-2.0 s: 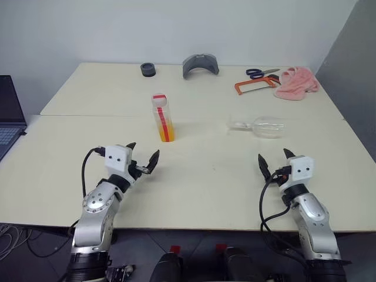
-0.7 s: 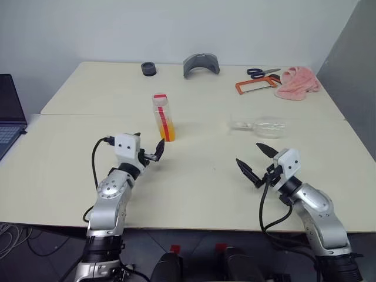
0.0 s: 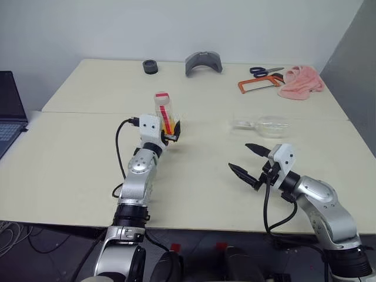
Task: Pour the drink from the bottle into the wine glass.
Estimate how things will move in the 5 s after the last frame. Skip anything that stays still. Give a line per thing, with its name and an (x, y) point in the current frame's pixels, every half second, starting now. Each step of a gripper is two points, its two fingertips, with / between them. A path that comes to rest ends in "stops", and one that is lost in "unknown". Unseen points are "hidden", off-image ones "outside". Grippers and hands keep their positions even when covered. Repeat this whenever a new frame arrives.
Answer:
clear bottle of orange drink: (164, 117) (164, 117) (164, 117) (164, 117) (164, 117) (166, 117) (178, 118) (204, 127) (225, 145) (227, 147) (225, 151)
bottle cap with red stripe: (161, 98) (161, 98) (161, 98) (161, 98) (161, 98) (163, 97) (176, 96) (203, 104) (228, 123) (231, 126) (227, 133)
left gripper: (154, 118)/(179, 120) (152, 108)/(179, 109) (153, 106)/(180, 107) (155, 105)/(182, 106) (155, 103)/(182, 105) (156, 101)/(181, 103) (172, 102)/(185, 104) (204, 110)/(216, 115) (235, 131)/(241, 140) (236, 134)/(240, 146) (237, 140)/(239, 153)
right gripper: (229, 163)/(245, 145) (223, 162)/(237, 140) (223, 160)/(236, 138) (222, 159)/(236, 137) (222, 159)/(235, 137) (222, 160)/(236, 138) (223, 159)/(237, 137) (226, 153)/(243, 130) (218, 134)/(237, 115) (217, 132)/(229, 119) (217, 142)/(224, 123)

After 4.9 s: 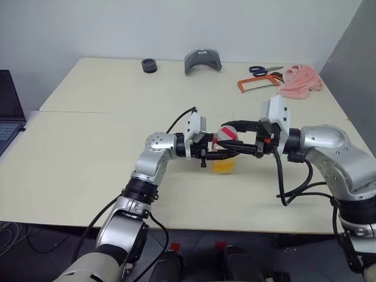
right gripper: (216, 142)/(221, 125) (220, 141)/(235, 116) (212, 132)/(235, 113) (213, 130)/(228, 119) (215, 143)/(220, 128) (218, 141)/(232, 120) (215, 131)/(237, 116) (214, 136)/(227, 122) (215, 147)/(224, 124) (210, 146)/(226, 119) (211, 137)/(231, 113)

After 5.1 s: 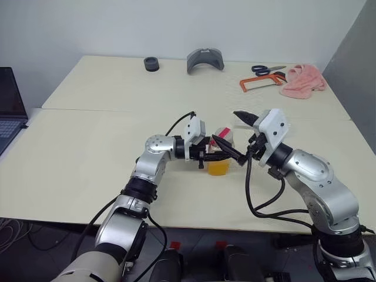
right gripper: (212, 135)/(233, 112) (211, 138)/(227, 123) (214, 146)/(217, 129) (210, 143)/(223, 122) (212, 140)/(231, 118) (215, 139)/(234, 118) (209, 141)/(228, 119) (214, 139)/(233, 119) (215, 139)/(234, 120) (217, 141)/(237, 120) (218, 141)/(237, 121)

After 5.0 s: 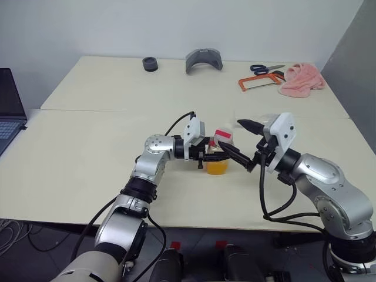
clear bottle of orange drink: (220, 152) (220, 152) (220, 152) (220, 152) (220, 152) (220, 152) (220, 152) (220, 153) (219, 154) (215, 152) (193, 139)
bottle cap with red stripe: (223, 136) (223, 136) (223, 136) (223, 136) (223, 136) (223, 137) (223, 137) (223, 137) (266, 138) (300, 172) (306, 180)
left gripper: (233, 142)/(233, 155) (233, 142)/(233, 155) (233, 142)/(233, 155) (233, 142)/(233, 155) (233, 142)/(233, 155) (233, 142)/(233, 156) (233, 142)/(233, 157) (233, 143)/(234, 157) (232, 144)/(234, 157) (227, 141)/(230, 154) (199, 127)/(207, 136)
right gripper: (218, 141)/(237, 121) (219, 142)/(238, 122) (221, 142)/(239, 122) (221, 144)/(239, 122) (221, 147)/(238, 123) (220, 150)/(237, 124) (215, 146)/(228, 126) (214, 142)/(222, 127) (256, 140)/(269, 132) (282, 173)/(303, 167) (264, 175)/(285, 164)

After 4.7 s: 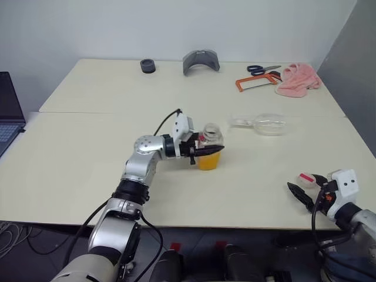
clear bottle of orange drink: (210, 147) (182, 134) (154, 122) (136, 115) (136, 115) (136, 115) (133, 115) (130, 115) (130, 115) (128, 116) (126, 117)
bottle cap with red stripe: (306, 180) (305, 180) (305, 179) (304, 179) (304, 179) (304, 179) (302, 177) (298, 175) stops
clear wine glass: (260, 126) (260, 126) (260, 126) (260, 126) (260, 126) (260, 126) (258, 125) (254, 123) (255, 119) (238, 117) (208, 121)
left gripper: (220, 135)/(224, 147) (185, 122)/(195, 129) (151, 108)/(165, 112) (125, 104)/(149, 108) (127, 128)/(149, 133) (143, 147)/(162, 157) (170, 151)/(183, 168) (177, 145)/(189, 165) (178, 144)/(190, 165) (172, 148)/(185, 167) (157, 147)/(172, 163)
right gripper: (287, 182)/(311, 174) (248, 171)/(268, 158) (208, 160)/(225, 141) (184, 156)/(198, 135) (192, 166)/(207, 148) (206, 155)/(219, 152) (228, 125)/(235, 140) (235, 112)/(240, 128) (239, 113)/(241, 123) (225, 121)/(230, 124) (200, 129)/(206, 128)

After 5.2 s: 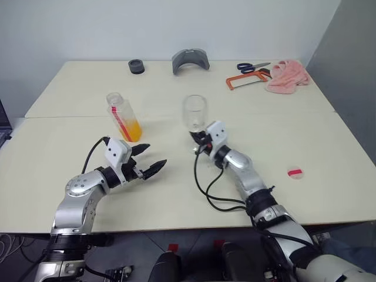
clear bottle of orange drink: (125, 117) (126, 117) (128, 116) (133, 115) (135, 115) (135, 115) (135, 115) (136, 114) (141, 107) (148, 99) (158, 89)
clear wine glass: (196, 124) (188, 123) (183, 125) (185, 125) stops
left gripper: (150, 145)/(167, 160) (148, 136)/(167, 152) (148, 128)/(167, 145) (131, 136)/(153, 146) (123, 129)/(144, 137) (123, 118)/(144, 126) (122, 109)/(145, 117) (126, 107)/(144, 113) (131, 102)/(147, 106) (139, 93)/(155, 99) (159, 78)/(167, 92)
right gripper: (190, 132)/(196, 130) (180, 138)/(193, 129) (173, 145)/(191, 131) (189, 166)/(201, 144) (193, 176)/(204, 150) (189, 176)/(200, 147) (187, 171)/(199, 143) (186, 169)/(199, 140) (190, 162)/(204, 134) (201, 147)/(218, 121) (209, 138)/(226, 114)

